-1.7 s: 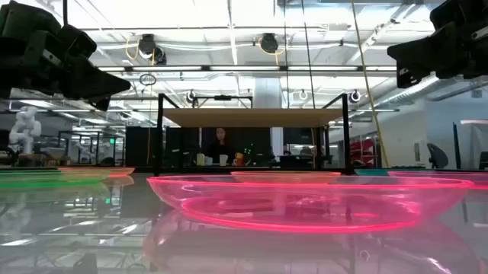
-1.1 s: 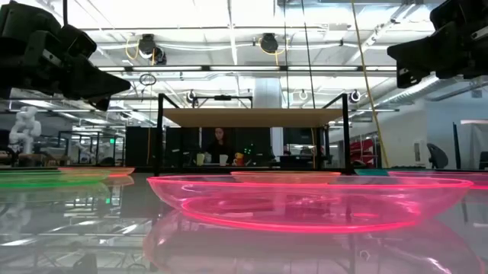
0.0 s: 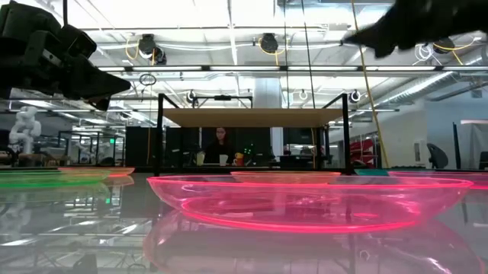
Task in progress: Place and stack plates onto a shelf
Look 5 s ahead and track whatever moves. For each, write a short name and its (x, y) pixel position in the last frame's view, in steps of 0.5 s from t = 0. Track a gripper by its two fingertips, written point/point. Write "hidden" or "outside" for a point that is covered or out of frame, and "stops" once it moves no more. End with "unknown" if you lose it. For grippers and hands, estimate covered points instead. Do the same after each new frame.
orange translucent plate: (285, 178) (285, 178) (285, 178) (282, 178) (279, 178) (297, 167) (287, 70) (292, 93) (295, 107) stops
robot's right gripper: (344, 45)/(344, 45) (335, 134)/(335, 134) (344, 162)/(332, 158) (337, 177)/(326, 168) (322, 198)/(315, 189) (311, 158)/(311, 158) (286, 54)/(286, 54) (286, 84)/(286, 84) (282, 109)/(282, 109) (280, 90)/(282, 88) (297, 34)/(295, 38)

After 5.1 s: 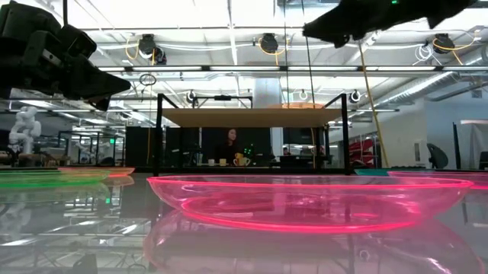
green translucent plate: (44, 179) (44, 179) (44, 179) (44, 179) (44, 179) (44, 179) (44, 179) (44, 179) (44, 179) (50, 177) (76, 160)
robot's left gripper: (129, 86)/(129, 86) (129, 86)/(129, 86) (132, 54)/(132, 54) (126, 12)/(125, 12) (147, 37)/(146, 36) (139, 55)/(139, 55) (102, 144)/(93, 150) (76, 158)/(66, 162) (60, 178)/(50, 187) (59, 175)/(49, 185) (51, 170)/(51, 170)
robot's right gripper: (305, 28)/(303, 33) (340, 30)/(334, 36) (353, 21)/(346, 28) (353, 21)/(346, 28) (351, 26)/(345, 33) (351, 26)/(345, 33) (351, 27)/(345, 33) (351, 28)/(344, 35) (351, 29)/(344, 36) (350, 33)/(344, 39) (349, 35)/(343, 41)

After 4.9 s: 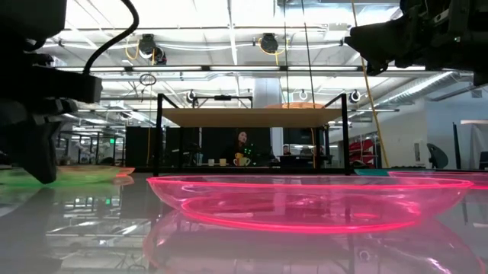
green translucent plate: (55, 176) (159, 95) (243, 52) (278, 81) (293, 95) (295, 105) stops
robot's left gripper: (48, 180)/(47, 180) (134, 76)/(134, 76) (237, 46)/(237, 46) (274, 80)/(273, 80) (283, 77)/(283, 80) (281, 46)/(282, 51) outside outside outside outside outside
robot's right gripper: (350, 33)/(344, 40) (349, 35)/(343, 41) (350, 24)/(344, 31) (350, 24)/(344, 30) (345, 32)/(341, 37) (346, 29)/(342, 35) (348, 12)/(341, 20) (363, 51)/(353, 61) (458, 137)/(438, 149) outside outside

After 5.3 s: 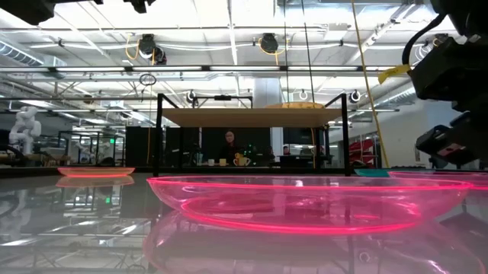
green translucent plate: hidden hidden (357, 72) (286, 43) (288, 83) (290, 93) (293, 104) stops
orange translucent plate: (96, 172) (96, 172) (96, 172) (96, 172) (96, 172) (96, 172) (96, 172) (96, 172) (97, 172) (100, 171) (102, 163)
robot's left gripper: outside outside outside outside outside outside (170, 65)/(175, 66) (131, 129)/(135, 134) (114, 162)/(117, 170) (109, 174)/(113, 182) (100, 175)/(101, 176)
robot's right gripper: outside outside (332, 40)/(332, 40) (307, 44)/(307, 44) (310, 79)/(310, 79) (308, 81)/(311, 83) (319, 11)/(319, 20) outside outside/(338, 2) (341, 2)/(335, 13) (338, 6)/(332, 17)

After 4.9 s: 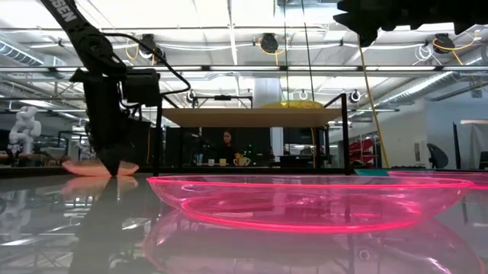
orange translucent plate: (100, 167) (112, 147) (181, 69) (261, 56) (288, 87) (291, 101) stops
robot's left gripper: (108, 177)/(109, 178) (105, 137)/(105, 137) (160, 25)/(160, 25) (254, 51)/(254, 51) (287, 82)/(287, 85) (264, 37)/(266, 39) outside outside outside outside outside
robot's right gripper: (338, 6)/(333, 17) (338, 6)/(332, 17) (335, 8)/(331, 18) outside/(331, 3) outside outside/(336, 1) (354, 86)/(350, 91) (355, 111)/(354, 114) (369, 133)/(371, 133) (378, 165)/(380, 161) (382, 179)/(384, 174)

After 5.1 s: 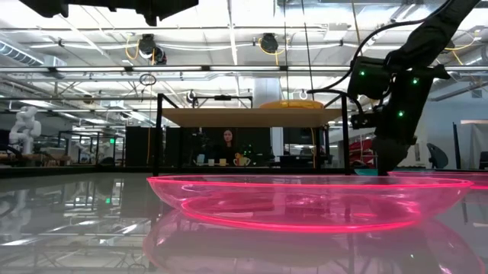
teal translucent plate: (387, 173) (394, 171) (383, 127) (343, 99) (281, 96) (218, 92) (220, 100) (221, 106) stops
robot's left gripper: outside outside (198, 1)/outside outside outside outside outside outside outside outside (191, 64)/(148, 84)
robot's right gripper: (383, 179)/(385, 174) (393, 171)/(393, 171) (372, 118)/(372, 118) (333, 59)/(333, 59) (263, 41)/(263, 41) (211, 73)/(211, 73) (208, 88)/(209, 88) (209, 57)/(213, 60) (276, 2)/(275, 7) (311, 15)/(307, 21) (322, 54)/(318, 56)

